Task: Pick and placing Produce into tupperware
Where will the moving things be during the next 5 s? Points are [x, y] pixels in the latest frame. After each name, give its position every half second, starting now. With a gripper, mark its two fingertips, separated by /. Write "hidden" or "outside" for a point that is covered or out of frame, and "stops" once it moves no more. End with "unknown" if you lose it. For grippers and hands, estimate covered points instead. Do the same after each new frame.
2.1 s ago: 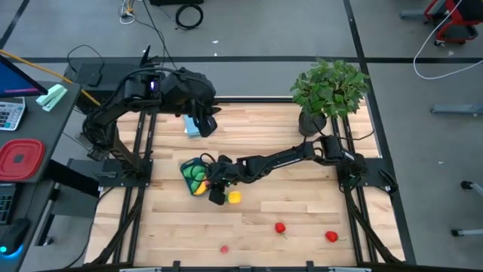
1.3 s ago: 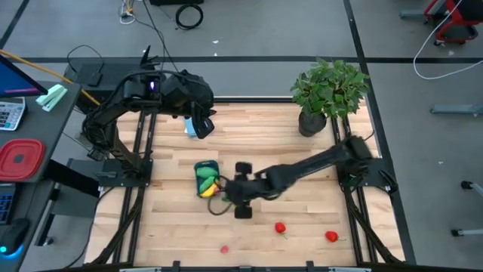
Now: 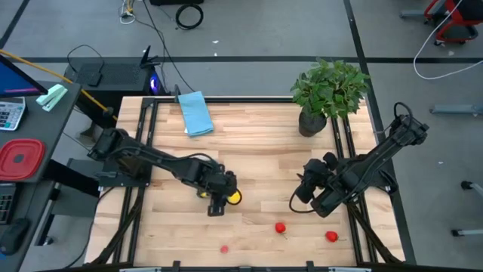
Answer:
yellow lemon: [235, 197] [235, 197] [235, 198] [235, 200] [236, 202] [236, 203] [229, 197] [213, 188] hidden [208, 187] [208, 188]
robot's left gripper: [226, 190]/[226, 202] [231, 189]/[232, 200] [234, 192]/[235, 203] [235, 195]/[236, 206] [236, 199]/[237, 209] [236, 200]/[236, 210] [230, 195]/[231, 204] [208, 175]/[209, 185] [212, 180]/[213, 189] [212, 180]/[215, 192] [233, 177]/[237, 189]

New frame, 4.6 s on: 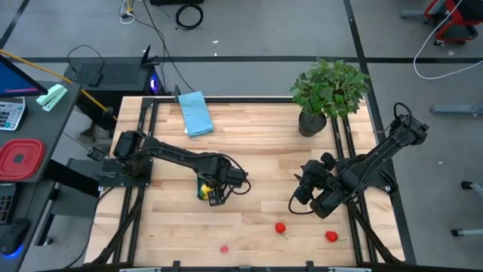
robot's left gripper: [213, 179]/[215, 192] [236, 184]/[239, 196] [227, 236]/[226, 250] [225, 240]/[226, 254] [223, 244]/[224, 257] [222, 244]/[222, 256] [221, 239]/[221, 243] [213, 202]/[214, 205] [215, 177]/[216, 180] [214, 171]/[215, 174] [207, 168]/[210, 177]
robot's right gripper: [295, 174]/[301, 167] [295, 174]/[301, 167] [294, 175]/[300, 168] [289, 180]/[295, 172] [287, 182]/[292, 175] stops

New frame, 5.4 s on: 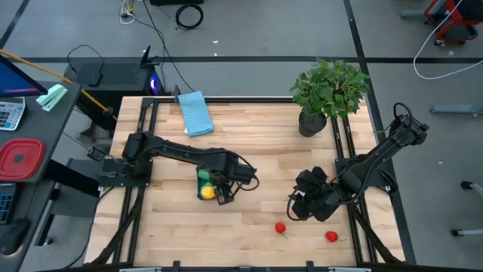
robot's left gripper: [217, 181]/[220, 189] [254, 192]/[255, 203] [282, 188]/[283, 199] [261, 153]/[264, 161] [255, 152]/[257, 160] [259, 152]/[263, 159] [281, 145]/[284, 152] [290, 140]/[293, 147] [290, 140]/[293, 147] [290, 140]/[293, 147] [293, 136]/[296, 143]
robot's right gripper: [289, 196]/[294, 188] [289, 220]/[293, 212] [286, 230]/[292, 224] [284, 231]/[290, 225] [279, 225]/[286, 220] [277, 222]/[283, 216] [277, 225]/[283, 219] [279, 229]/[286, 223] [277, 228]/[287, 220] [279, 232]/[288, 224] [277, 233]/[285, 225]

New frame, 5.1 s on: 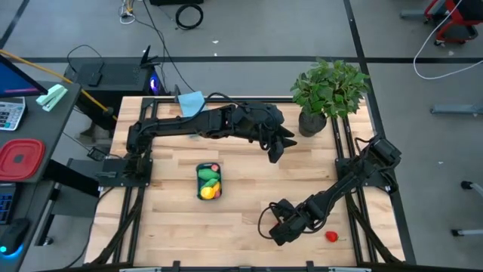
red strawberry: [280, 225] hidden hidden hidden [258, 225] [238, 208] [218, 190] [206, 179] stops
robot's left gripper: [293, 135]/[296, 143] [293, 135]/[296, 143] [293, 133]/[295, 141] [284, 134]/[286, 142] [218, 146]/[220, 151] [211, 150]/[212, 155] [205, 146]/[205, 150] stops
robot's right gripper: [277, 233]/[285, 225] [276, 231]/[284, 224] [276, 231]/[284, 225] [274, 233]/[280, 226] [254, 229]/[259, 220] [227, 199]/[231, 190] [210, 183]/[214, 175] [203, 185]/[207, 176] [205, 183]/[210, 172] [211, 188]/[216, 176] [214, 189]/[215, 185]

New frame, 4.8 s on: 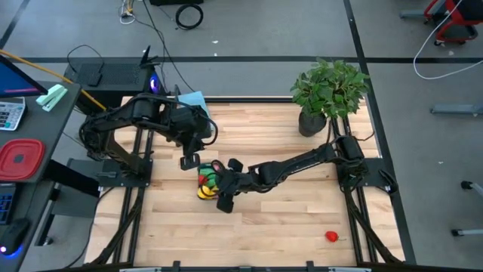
dark teal container: [210, 181] [210, 181] [210, 181] [210, 181] [210, 181] [210, 181] [212, 182] [223, 186] [239, 194] [249, 199] [249, 199]
yellow lemon: [204, 193] [204, 193] [204, 193] [204, 193] [204, 193] [204, 193] [205, 193] [214, 194] [229, 198] [241, 201] [241, 202]
small pink fruit: [216, 168] [216, 168] [216, 168] [216, 168] [216, 168] [216, 168] [219, 169] [233, 175] [252, 188] [264, 197] [264, 197]
red strawberry: [202, 180] [202, 180] [202, 180] [202, 180] [202, 180] [202, 180] [204, 180] [216, 181] [234, 187] [246, 191] [246, 191]
large green vegetable: [210, 174] [210, 174] [210, 174] [210, 174] [210, 174] [210, 174] [212, 175] [226, 179] [243, 188] [255, 194] [255, 194]
small green vegetable: [212, 183] [212, 183] [212, 183] [212, 183] [212, 183] [212, 183] [214, 184] [224, 188] [239, 197] [251, 202] [251, 202]
long yellow-orange vegetable: [214, 191] [214, 191] [214, 191] [214, 191] [214, 191] [214, 191] [215, 192] [222, 197] [234, 204] [242, 209] [242, 209]
small pink fruit: hidden [217, 194] [217, 194] [217, 194] [217, 194] [217, 194] [218, 195] [224, 201] [234, 210] [241, 215] [241, 215]
robot's left gripper: [203, 146]/[204, 149] [203, 147]/[204, 149] [193, 150]/[193, 151] [180, 189]/[180, 189] [183, 181]/[183, 181] [194, 177]/[194, 177] [199, 177]/[199, 177] [212, 181]/[212, 181] [230, 185]/[230, 185] [239, 178]/[240, 179] [252, 156]/[255, 163]
robot's right gripper: [213, 190]/[216, 180] [214, 187]/[214, 187] [222, 185]/[222, 185] [256, 181]/[256, 181] [266, 189]/[266, 189] [266, 189]/[266, 189] [266, 189]/[266, 189] [265, 190]/[266, 190] [270, 191]/[270, 191] [299, 224]/[300, 223] [325, 237]/[329, 229]

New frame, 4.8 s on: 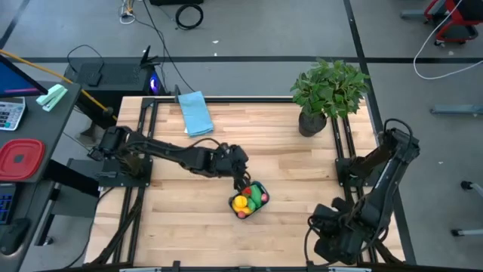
red strawberry: hidden hidden hidden hidden hidden [329, 236] hidden hidden hidden [256, 192] [254, 194]
robot's left gripper: [244, 164]/[246, 168] [255, 150]/[259, 158] [254, 151]/[257, 158] [254, 151]/[257, 158] [254, 152]/[257, 158] [254, 152]/[257, 158] [254, 152]/[257, 158] [259, 145]/[261, 153] [239, 108]/[242, 116] [233, 114]/[235, 122] [227, 121]/[229, 129]
robot's right gripper: [317, 234]/[320, 228] [328, 240]/[334, 231] [330, 237]/[337, 229] [331, 241]/[339, 232] [329, 242]/[337, 234] [329, 241]/[337, 232] [328, 241]/[335, 234] [327, 243]/[334, 236] [289, 233]/[294, 224] [255, 196]/[260, 187] [253, 199]/[258, 190]

